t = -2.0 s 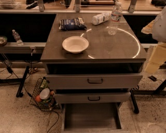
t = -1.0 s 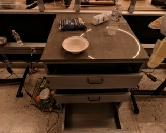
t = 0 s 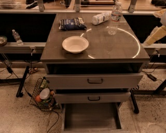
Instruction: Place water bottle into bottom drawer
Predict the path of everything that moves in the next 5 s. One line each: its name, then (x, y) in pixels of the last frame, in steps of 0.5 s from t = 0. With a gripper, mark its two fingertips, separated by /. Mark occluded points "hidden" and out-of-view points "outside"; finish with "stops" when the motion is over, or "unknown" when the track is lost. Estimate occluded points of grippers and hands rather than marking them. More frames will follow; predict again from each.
clear water bottle with red-striped label: (115, 19) (115, 19) (115, 19) (115, 19) (115, 19) (115, 19) (115, 19) (116, 18) (120, 14) (127, 12) (131, 12)
white robot gripper with yellow fingers: (144, 44)/(153, 14) (139, 40)/(151, 11) (131, 36)/(146, 10) (124, 29)/(140, 7) (117, 24)/(132, 6) (110, 22)/(123, 6) (107, 19)/(116, 10) (111, 15)/(114, 13) (115, 11)/(118, 9) (121, 8)/(124, 6) (127, 7)/(129, 5)

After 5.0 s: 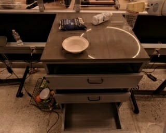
clear water bottle with red-striped label: (131, 12) (140, 16) (150, 23) (152, 30) (148, 40) (141, 52) (134, 69) (126, 80) (122, 88) (120, 93) (119, 99)
white robot gripper with yellow fingers: (127, 7)/(129, 5) (134, 13)/(137, 11) (144, 20)/(147, 17) (145, 27)/(148, 24) (141, 38)/(145, 33) (135, 50)/(140, 44) (129, 68)/(134, 61) (121, 79)/(126, 72) (118, 87)/(123, 80) (116, 93)/(122, 85) (115, 101)/(121, 92)

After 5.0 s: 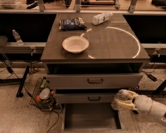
clear water bottle with red-striped label: (119, 99) (118, 104) (117, 107) (116, 109) (116, 112) (114, 112) (112, 111) (110, 112) (109, 113) (108, 113) (107, 114)
white robot gripper with yellow fingers: (115, 101)/(121, 92) (114, 106)/(119, 97) (113, 108)/(118, 100) (112, 110)/(117, 102) (112, 112)/(116, 105) (110, 113)/(114, 105) (108, 113)/(112, 106) (106, 114)/(110, 107) (105, 115)/(109, 108) (104, 117)/(108, 108) (106, 119)/(110, 108)

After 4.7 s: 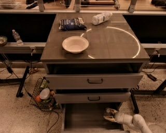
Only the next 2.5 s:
white robot gripper with yellow fingers: (103, 117)/(107, 109) (107, 120)/(112, 108) (110, 124)/(117, 107) (114, 126)/(124, 106) (122, 125)/(133, 103) (126, 123)/(138, 100)

